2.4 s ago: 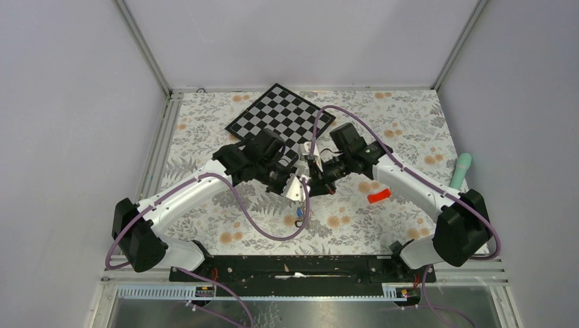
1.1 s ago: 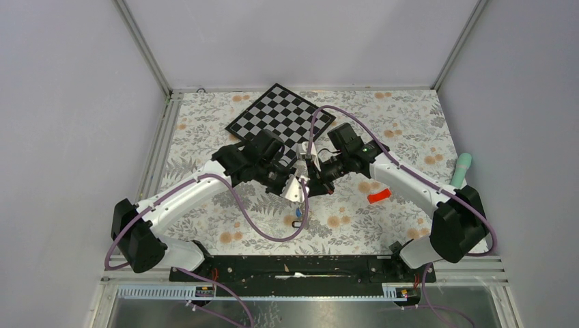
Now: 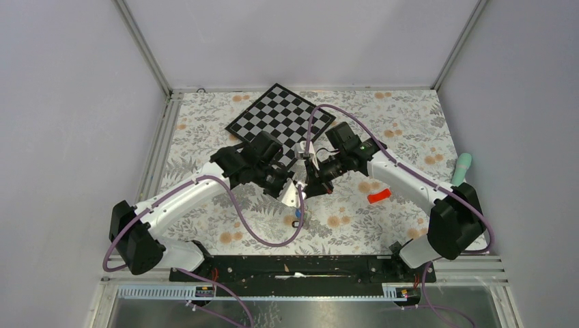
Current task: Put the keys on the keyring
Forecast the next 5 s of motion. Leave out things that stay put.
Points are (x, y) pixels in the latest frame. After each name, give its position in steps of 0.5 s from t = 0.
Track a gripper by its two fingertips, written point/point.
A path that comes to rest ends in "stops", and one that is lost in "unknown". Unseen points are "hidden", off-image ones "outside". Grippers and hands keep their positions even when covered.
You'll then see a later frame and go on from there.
keyring with keys and blue and black tags: (300, 213) (299, 213) (299, 214) (300, 209) (300, 200) stops
robot's left gripper: (297, 195)/(297, 195) (296, 196)/(296, 196) (294, 198)/(294, 198) (296, 196)/(296, 196) (300, 188)/(299, 193) (300, 175)/(298, 188) (307, 173)/(307, 179) (305, 173)/(304, 179) (306, 174)/(306, 176) (303, 173)/(303, 173) (299, 174)/(299, 174)
robot's right gripper: (301, 197)/(301, 197) (300, 197)/(300, 197) (300, 196)/(300, 196) (301, 192)/(301, 192) (302, 181)/(302, 181) (305, 175)/(305, 175) (306, 175)/(306, 175) (307, 174)/(307, 174) (307, 173)/(307, 173) (308, 176)/(309, 172) (308, 176)/(308, 164)

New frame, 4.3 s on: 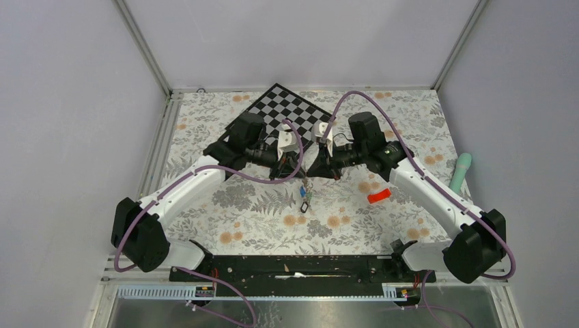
robot's left gripper: (305, 176)/(305, 176) (298, 171)/(298, 171) (300, 174)/(300, 174) (302, 176)/(302, 176) (303, 176)/(303, 176) (300, 159)/(299, 171) (305, 161)/(304, 170) (303, 164)/(303, 171) (305, 165)/(305, 170) stops
robot's right gripper: (307, 174)/(307, 174) (310, 175)/(311, 165) (306, 180)/(306, 170) (305, 176)/(305, 171) (304, 174)/(304, 174) (304, 167)/(304, 167) (305, 166)/(305, 166) (306, 165)/(306, 165) (306, 164)/(306, 164) (306, 164)/(306, 164) (312, 167)/(313, 157)

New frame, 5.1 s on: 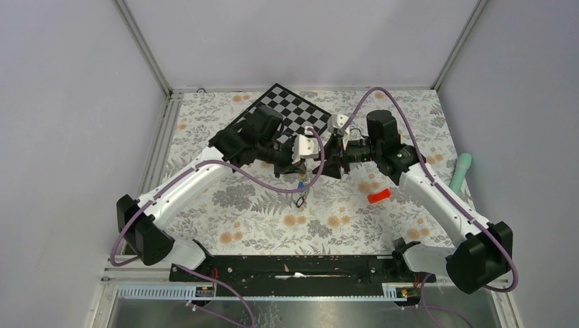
robot's right gripper: (312, 171)/(313, 159) (310, 177)/(310, 166) (308, 173)/(308, 167) (308, 172)/(308, 170) (307, 171)/(307, 171) (308, 170)/(308, 170) (308, 170)/(308, 170) (308, 167)/(308, 167) stops

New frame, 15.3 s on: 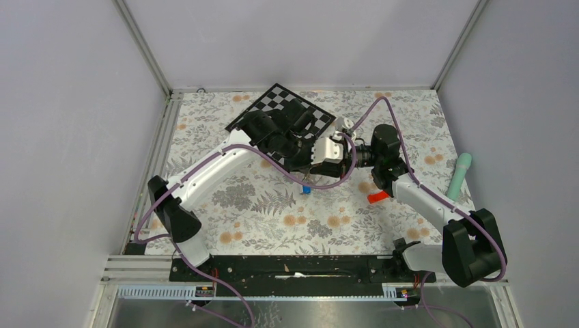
robot's left gripper: (308, 172)/(308, 172) (299, 152)/(299, 167) (307, 164)/(307, 169) (310, 170)/(310, 170) (313, 172)/(313, 172) (312, 165)/(312, 176) (314, 160)/(314, 167) (315, 161)/(315, 167) (313, 157)/(314, 168) (313, 164)/(314, 169) (315, 167)/(315, 169)

